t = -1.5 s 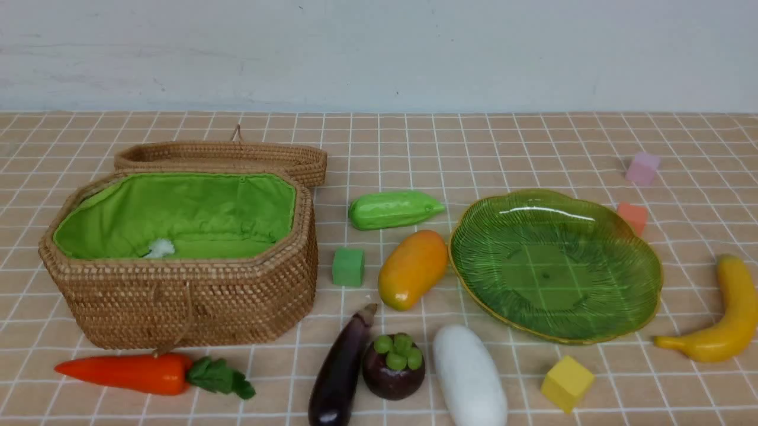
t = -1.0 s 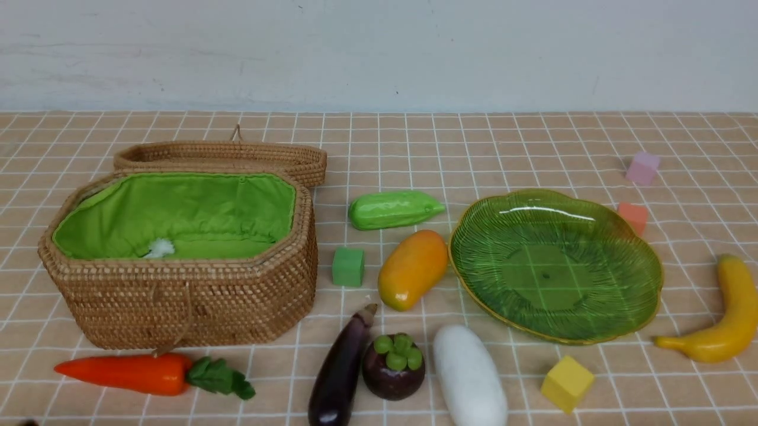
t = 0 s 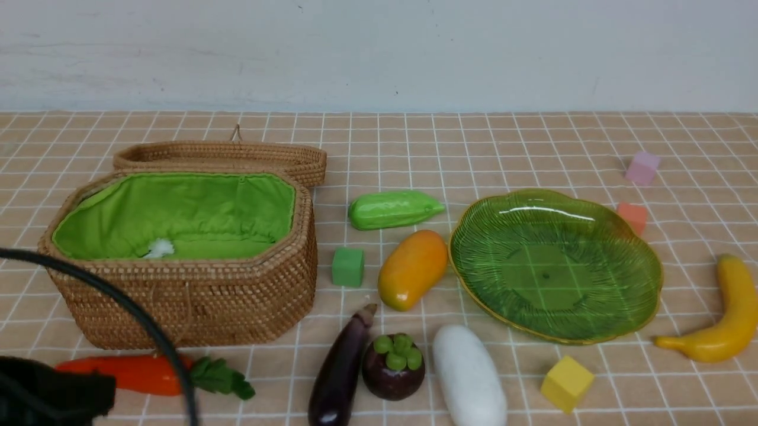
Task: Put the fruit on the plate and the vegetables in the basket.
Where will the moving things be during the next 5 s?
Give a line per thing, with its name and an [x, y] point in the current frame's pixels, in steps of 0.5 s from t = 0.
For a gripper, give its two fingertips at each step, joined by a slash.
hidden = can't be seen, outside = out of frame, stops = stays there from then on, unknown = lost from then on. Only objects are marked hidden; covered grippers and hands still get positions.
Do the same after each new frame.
orange carrot: [154, 374] [154, 374] [154, 374] [153, 377] [148, 383] [129, 397] [124, 361] [178, 190] [221, 253] hidden hidden
robot's left gripper: [105, 397]/[105, 397] outside [145, 396]/[145, 399] [132, 349]/[145, 409] [153, 360]/[151, 419] [135, 391]/outside [101, 373]/[101, 417] [174, 159]/[187, 196] [163, 157]/[197, 213] [308, 372]/[318, 378] [309, 373]/[350, 402]

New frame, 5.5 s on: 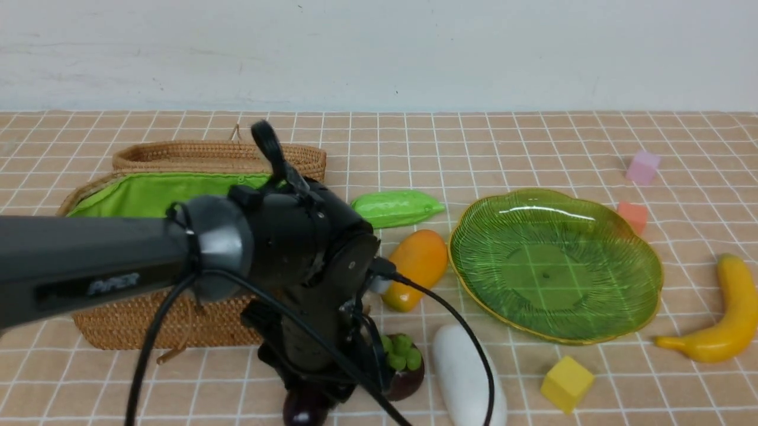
purple eggplant: [326, 372] [253, 193] [183, 178] [186, 244] hidden hidden hidden hidden hidden [187, 250] hidden
dark purple mangosteen: [393, 367] [393, 367] [393, 367] [393, 367] [393, 367] [416, 355] [473, 325] [530, 295] [520, 287] [503, 265] [488, 253]
orange mango: [413, 269] [413, 269] [413, 269] [413, 269] [413, 269] [413, 269] [413, 269] [413, 269] [413, 269] [409, 268] [432, 271]
robot's left gripper: [298, 377]/[334, 398] [219, 191]/[249, 230] [134, 159]/[140, 201] [196, 200]/[228, 226] [378, 333]/[410, 384] [366, 349]/[394, 395] [508, 226]/[554, 257] [534, 265]/[579, 299] [451, 224]/[487, 257] [399, 238]/[441, 270] [372, 240]/[407, 272]

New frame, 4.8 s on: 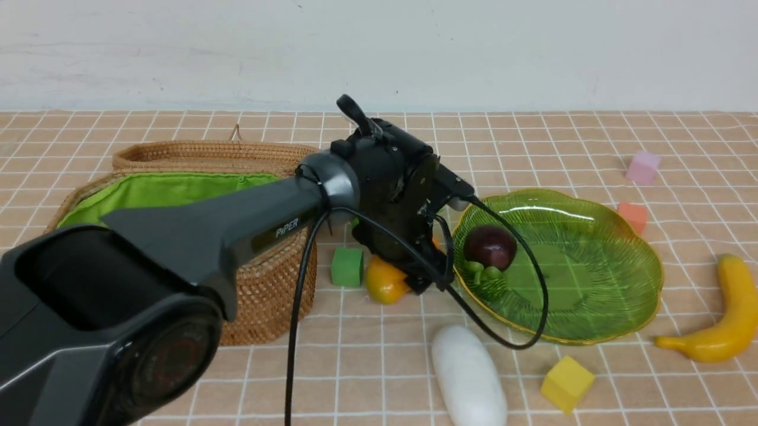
orange mango: [403, 266] [475, 278] [547, 289] [569, 294] [566, 292] [568, 293] [572, 296] stops
green gourd: [394, 209] [394, 209] [394, 209] [394, 209] [394, 209] [395, 207] [395, 203] [396, 178] [284, 162] [200, 215] [194, 240]
robot's left gripper: [385, 259]/[419, 290] [528, 214]/[567, 250] [551, 246]/[592, 291] [422, 182]/[431, 190] [381, 154]/[397, 181] [384, 167]/[398, 205] [381, 199]/[392, 230] [378, 190]/[393, 216] [237, 119]/[250, 159] [147, 189]/[156, 230] [128, 150]/[161, 169]
robot's right gripper: outside outside outside outside outside outside outside outside outside outside [715, 381]/[731, 371]

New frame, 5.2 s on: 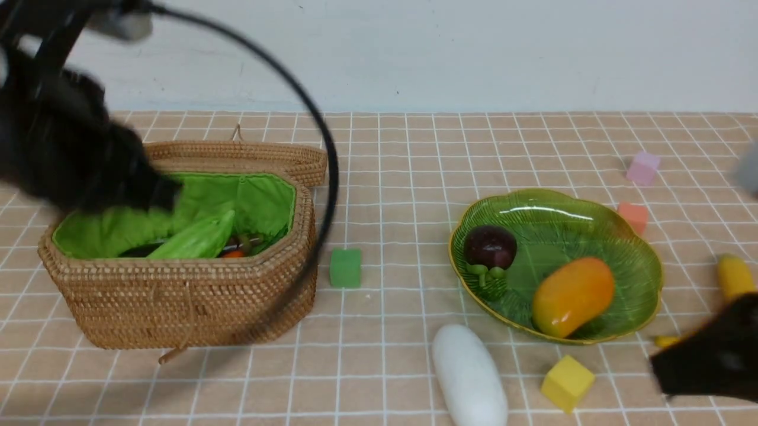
orange mango: [573, 297] hidden [573, 297] [573, 297] [573, 297] [573, 297] [573, 297] [573, 297] [573, 297] [568, 294] [554, 283]
white radish: [470, 380] [470, 380] [456, 365] [332, 269] [191, 165] [196, 182] [201, 198] [203, 205] stops
yellow banana: [725, 319] [725, 319] [725, 319] [725, 319] [725, 319] [725, 319] [726, 319] [735, 281] [690, 239] [592, 234] [572, 238]
robot's left gripper: [155, 196]/[155, 196] [133, 366]/[133, 366] [92, 394]/[92, 394] outside outside [122, 405]/[122, 405] outside outside outside outside outside
robot's right gripper: [656, 378]/[673, 371] [475, 376]/[513, 361] [447, 418]/[494, 396] [275, 247]/[320, 216] [185, 210]/[220, 158] [454, 64]/[461, 59] [746, 287]/outside [710, 327]/[743, 338] [645, 207]/[670, 202] [596, 238]/[635, 217] [740, 280]/[744, 279]

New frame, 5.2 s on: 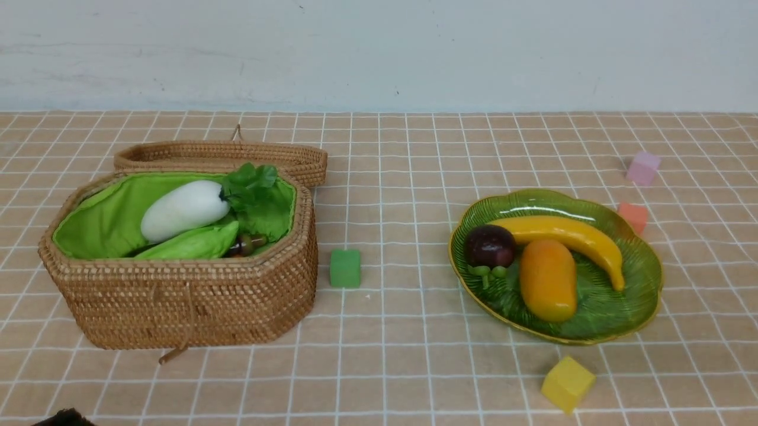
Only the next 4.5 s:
orange mango: [548, 279] [567, 283] [572, 285] [570, 284] [576, 285] stops
robot's left gripper: outside outside outside outside outside [52, 424]/[54, 425] [2, 417]/[4, 417] outside stops

